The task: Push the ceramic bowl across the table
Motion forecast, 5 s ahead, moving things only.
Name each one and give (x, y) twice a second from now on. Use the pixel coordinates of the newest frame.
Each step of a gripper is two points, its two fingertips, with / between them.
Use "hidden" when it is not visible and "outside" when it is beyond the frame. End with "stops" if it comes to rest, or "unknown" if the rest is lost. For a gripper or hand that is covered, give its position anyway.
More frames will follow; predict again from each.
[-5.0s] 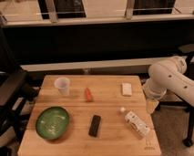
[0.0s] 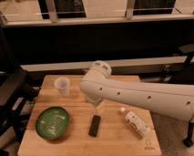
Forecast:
robot's right gripper: (101, 112)/(87, 93) (91, 107)/(82, 96) (88, 107)/(79, 97) (84, 105)/(78, 98) (81, 104)/(77, 100) (79, 105)/(75, 101) (77, 106)/(73, 103) (75, 108)/(71, 104) (72, 110)/(68, 107) (70, 111)/(66, 108) (69, 113)/(64, 110)

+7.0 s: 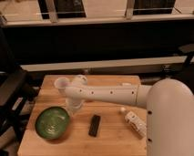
green ceramic bowl: (52, 123) (52, 124) (50, 124) (49, 125) (48, 125) (47, 126) (46, 126) (46, 126) (43, 129) (40, 132) (37, 134)
robot's right gripper: (72, 114)/(71, 114) (72, 114)/(71, 114) (71, 115)/(70, 115) (67, 116)/(66, 115) (70, 115)/(69, 114) (71, 114)/(70, 114) (72, 114)/(70, 113) (67, 113)/(66, 113) (63, 114)/(62, 114) (61, 115)/(60, 115) (54, 119)/(53, 119)

